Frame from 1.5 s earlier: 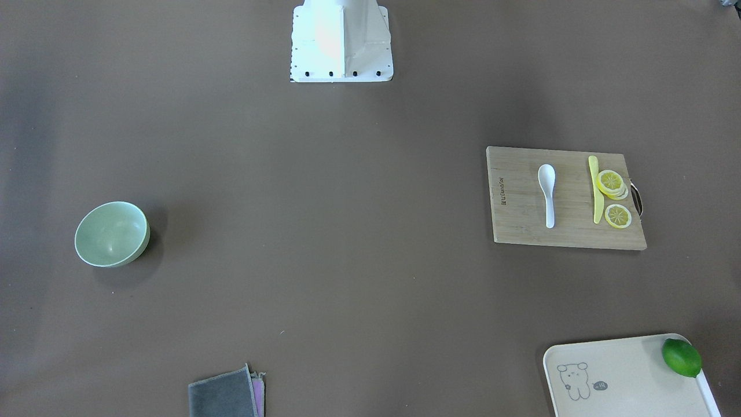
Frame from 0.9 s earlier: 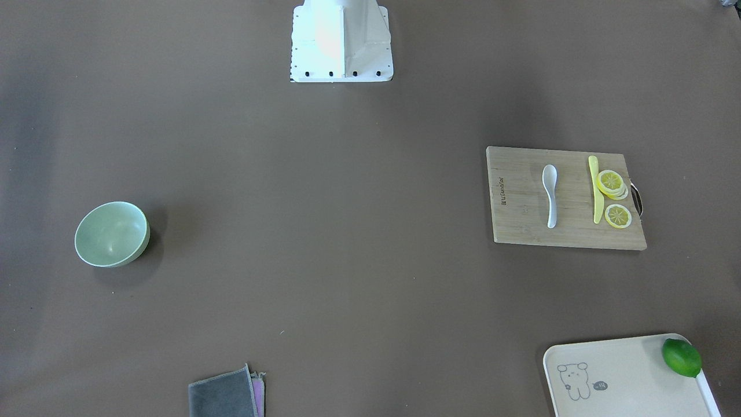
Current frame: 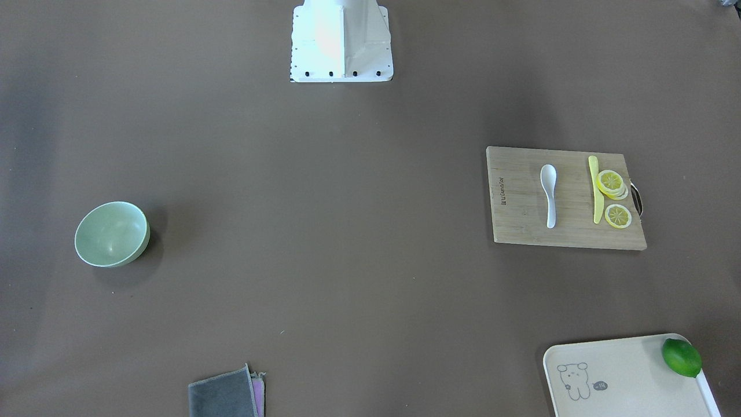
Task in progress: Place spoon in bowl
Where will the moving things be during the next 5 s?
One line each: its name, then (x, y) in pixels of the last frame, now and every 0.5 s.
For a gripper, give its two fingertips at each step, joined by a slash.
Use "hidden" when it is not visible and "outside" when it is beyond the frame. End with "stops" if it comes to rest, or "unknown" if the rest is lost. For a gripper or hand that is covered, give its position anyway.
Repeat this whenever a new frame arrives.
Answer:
pale green bowl: (112, 234) (112, 234) (112, 234) (112, 234) (112, 234) (112, 234) (128, 233) (154, 230) (181, 228) (245, 214) (297, 197)
robot's left gripper: outside outside outside outside/(704, 153) (670, 178)/(630, 171) (635, 178)/(597, 176) (629, 178)/(593, 179) (628, 178)/(592, 179) (606, 177)/(570, 179) (578, 185)/(541, 186) (565, 196)/(533, 197)
robot's right gripper: outside outside outside outside (18, 200)/outside (75, 215)/(37, 225) (96, 231)/(64, 238) (90, 240)/(85, 241) (119, 235)/(117, 235) (229, 216)/(227, 216) (284, 194)/(282, 194)

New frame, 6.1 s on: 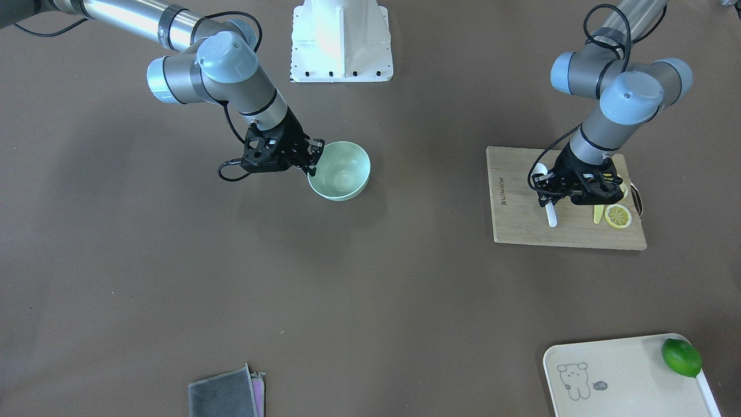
pale green bowl: (339, 170) (352, 160) (358, 157) stops
white soup spoon: (545, 192) (503, 185) (425, 165) (397, 164) (381, 168) (365, 172) stops
robot's left gripper: (548, 203)/(541, 203) (510, 196)/(503, 196) (424, 176)/(417, 175) (380, 159)/(370, 158) (415, 162)/(378, 157) (513, 174)/(475, 166) (666, 177)/(626, 164) outside/(716, 157) outside outside/(739, 147) outside/(734, 145)
robot's right gripper: (314, 173)/(312, 173) (327, 163)/(325, 163) (338, 156)/(322, 158) (305, 150)/(268, 154) (286, 154)/(248, 157) (206, 173)/(166, 178) (70, 182)/(25, 191) outside outside outside outside

